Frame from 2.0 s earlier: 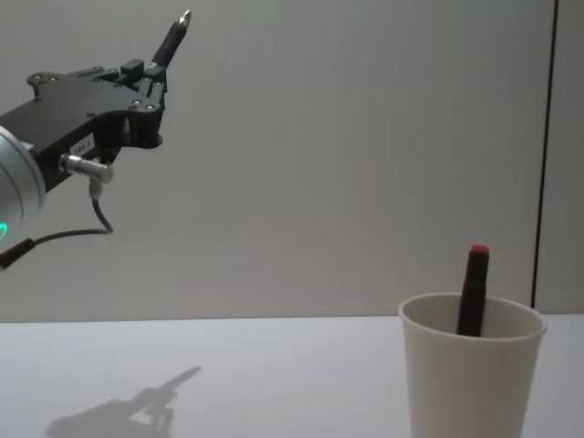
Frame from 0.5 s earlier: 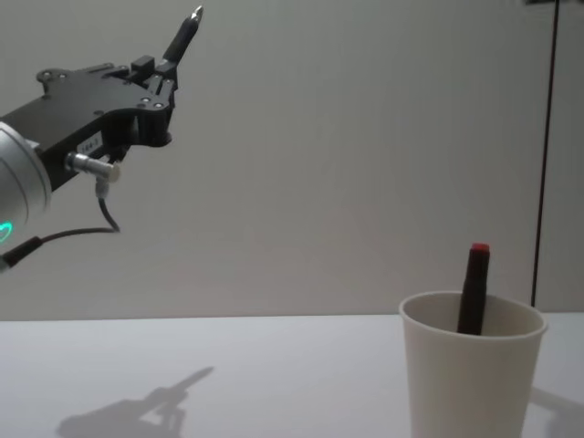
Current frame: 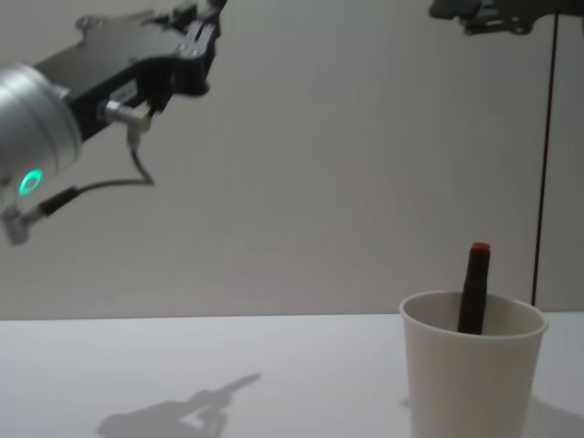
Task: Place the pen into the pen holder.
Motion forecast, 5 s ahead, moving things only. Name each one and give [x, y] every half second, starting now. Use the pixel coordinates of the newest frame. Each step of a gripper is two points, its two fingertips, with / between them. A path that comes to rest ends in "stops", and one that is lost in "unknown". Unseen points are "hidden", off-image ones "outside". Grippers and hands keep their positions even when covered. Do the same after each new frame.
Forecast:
black pen with silver tip: [194, 33] [219, 8] [229, 1] stops
left gripper: [189, 8]/[212, 13] [224, 1]/[247, 2] [238, 0]/[261, 0] [242, 0]/[265, 0] [243, 0]/[266, 0] stops
right gripper: [434, 8]/[412, 0] [396, 17]/[368, 0] [379, 16]/[350, 0] [350, 4]/[318, 0] outside outside outside outside outside outside outside

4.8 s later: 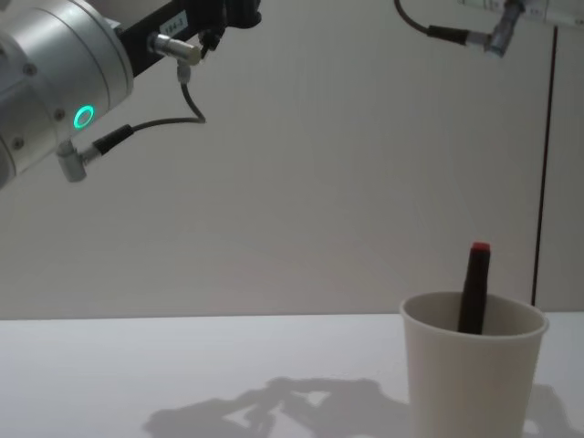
black pen with silver tip: [233, 0] [233, 0] [233, 0] [233, 0] hidden hidden [382, 0] [426, 18] [437, 56] [458, 109] [467, 137]
left gripper: [244, 0]/[266, 0] [236, 0]/[276, 0] [229, 0]/[286, 0] [222, 0]/[296, 0] [215, 0]/[305, 0] [210, 0]/[312, 0] stops
right gripper: outside outside outside outside outside outside outside [440, 0]/[436, 0] [441, 20]/[439, 11] [453, 63]/[453, 50] [459, 86]/[458, 74]

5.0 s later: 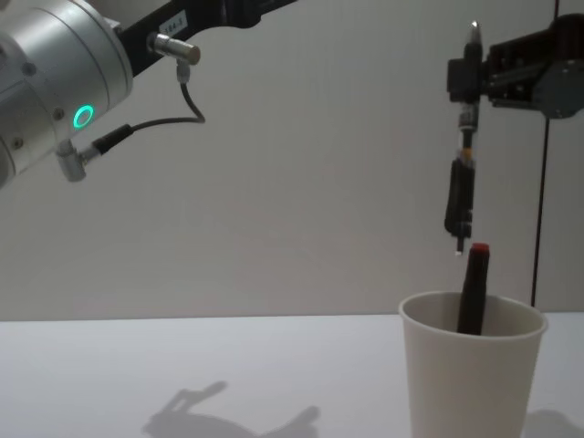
black pen with silver tip: [467, 137] [445, 149] [441, 143] [457, 159] [466, 218] [455, 356] stops
black marker with red end: [469, 338] [469, 338] [469, 338] [469, 338] [472, 338] [480, 339] stops
right gripper: [459, 86]/[458, 74] [434, 95]/[433, 86] [430, 91]/[428, 81] [444, 106]/[442, 98] [455, 120]/[451, 112] [458, 131]/[445, 115] [466, 113]/[448, 89] [494, 53]/[469, 30] [522, 16]/[490, 0] outside outside

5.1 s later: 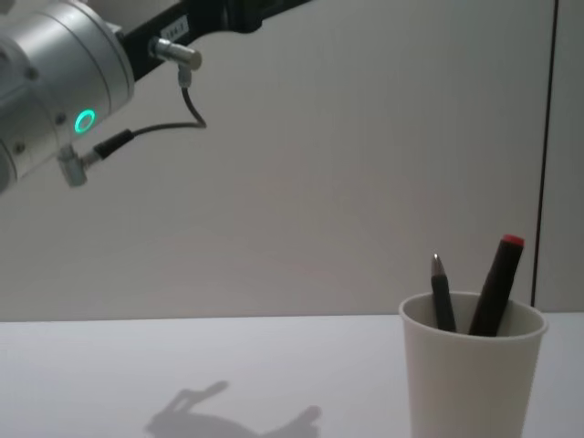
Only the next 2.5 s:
black pen with silver tip: [455, 356] [455, 356] [455, 356] [455, 356] [434, 355] [430, 356]
black marker with red end: [482, 339] [482, 339] [482, 339] [482, 339] [494, 343] [498, 345]
left gripper: [212, 0]/[314, 0] [212, 75]/[302, 100] [206, 176]/[292, 203] [205, 189]/[290, 216] stops
right gripper: outside [576, 3]/[582, 0] [551, 87]/[582, 80] [527, 173]/[582, 184] [509, 231]/[575, 256] [506, 242]/[573, 269]

